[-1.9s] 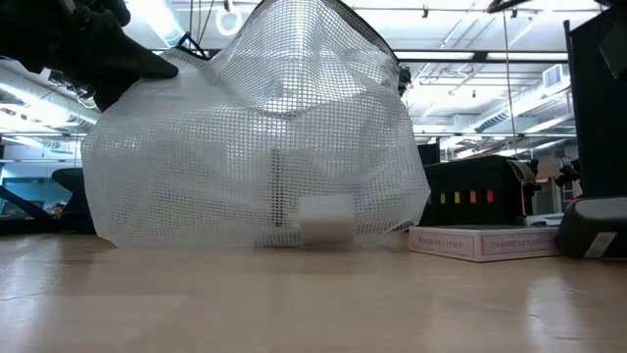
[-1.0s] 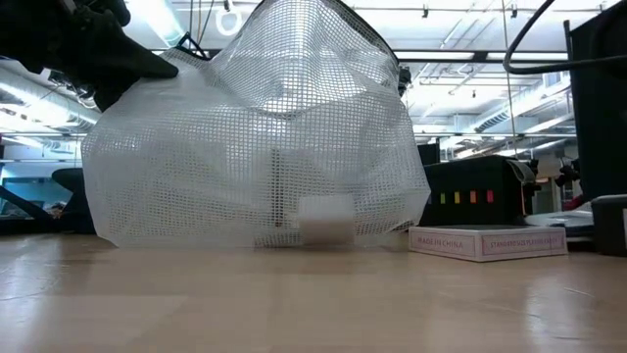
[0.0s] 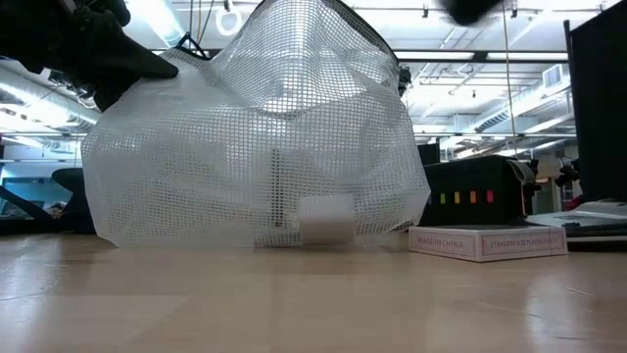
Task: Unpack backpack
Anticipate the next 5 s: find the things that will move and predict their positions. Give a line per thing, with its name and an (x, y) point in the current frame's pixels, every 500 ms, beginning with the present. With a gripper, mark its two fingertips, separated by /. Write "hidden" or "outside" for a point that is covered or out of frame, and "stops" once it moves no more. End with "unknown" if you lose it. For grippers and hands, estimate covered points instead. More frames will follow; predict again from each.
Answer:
white mesh zipper bag: (263, 139) (264, 139) (266, 138) (260, 141) (252, 143) stops
black rounded case with label: (468, 2) (344, 15) (334, 51) (306, 139) (274, 209) stops
pink and white playing card box: (488, 242) (488, 242) (488, 242) (488, 242) (488, 242) (488, 242) (487, 238) (485, 226) (483, 214) (524, 221) (541, 194)
robot's right gripper: outside (306, 0)/(310, 22) (313, 55)/(311, 82) (333, 28)/(323, 79) outside (483, 78)/(466, 87) (516, 178)/(471, 178) (545, 252)/(469, 242) (535, 239)/(459, 234) (526, 239)/(494, 238) (532, 190)/(524, 191)

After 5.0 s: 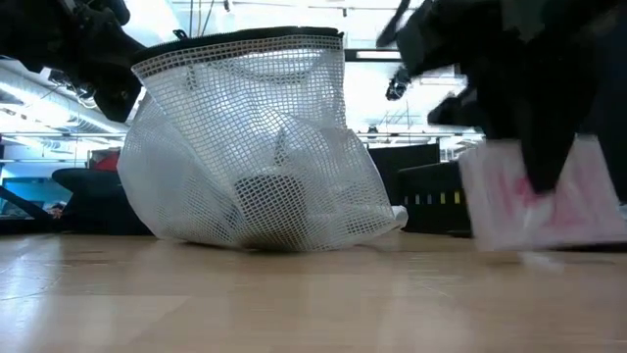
pink and white playing card box: (541, 194) (383, 16) (280, 0) hidden hidden hidden hidden hidden hidden hidden hidden
black ergonomic keyboard: (586, 223) (586, 223) (586, 223) (586, 223) (586, 223) (586, 223) (586, 223) (581, 225) (550, 233) (534, 233) (531, 234)
robot's right gripper: (532, 190)/(524, 191) outside (276, 11)/(279, 19) (292, 14)/(294, 31) (484, 71)/(472, 77) (621, 138)/(576, 129) (613, 138)/(601, 140) outside (571, 106)/(558, 138) (613, 154)/(600, 192) (581, 189)/(577, 238)

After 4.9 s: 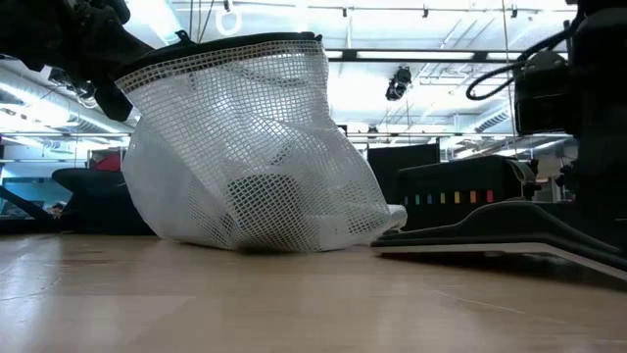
black ergonomic keyboard: (534, 233) (517, 238) (500, 243) (493, 245) (486, 246) stops
robot's right gripper: (589, 180)/(582, 231) (552, 216)/(547, 268) (547, 166)/(533, 233) (539, 95)/(514, 171) (472, 135)/(464, 163) (464, 175)/(471, 181) (473, 219)/(480, 222) (534, 252)/(537, 254) outside outside outside

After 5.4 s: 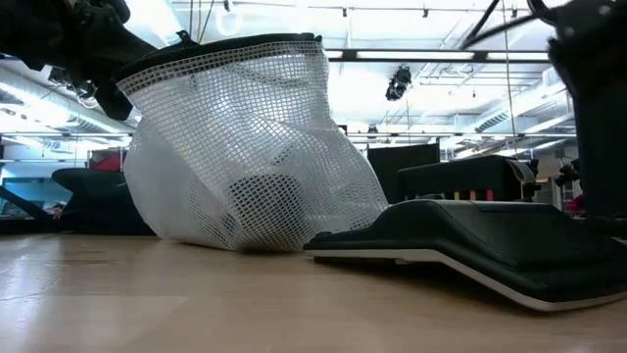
black marker pen: hidden hidden hidden hidden hidden hidden hidden hidden (268, 35) (243, 153) (234, 155)
robot's right gripper: outside outside outside outside outside outside (539, 145)/(539, 145) outside outside outside outside

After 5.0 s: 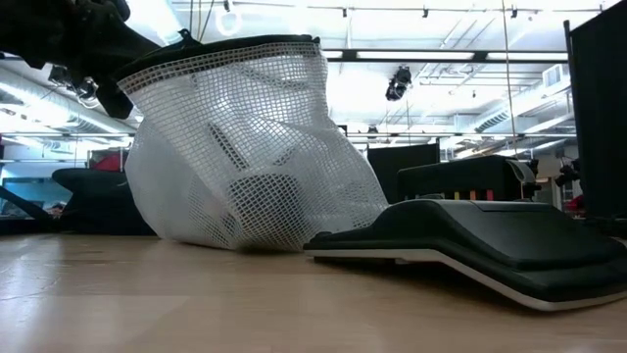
black ergonomic keyboard: (485, 246) (497, 247) (550, 244) (583, 242) (583, 242) (583, 242) (583, 242) (583, 242) (552, 235) (526, 233) (520, 233)
robot's right gripper: outside (406, 174)/(407, 181) outside outside outside outside outside outside outside (621, 228)/outside (500, 184)/(486, 180)

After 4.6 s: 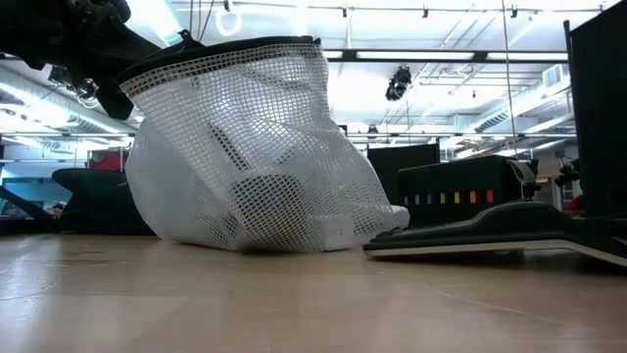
black ergonomic keyboard: (521, 233) (519, 233) (511, 231) (511, 231) (484, 233) (474, 234) (490, 236) (544, 238) (580, 238) stops
robot's right gripper: (615, 204)/outside (484, 220)/(470, 198) (514, 187)/(487, 161) (547, 221)/(518, 187) (569, 286)/(532, 245) (622, 234)/(570, 214) (442, 195)/(445, 184) (572, 228)/(562, 222) (581, 66)/(579, 74) outside outside

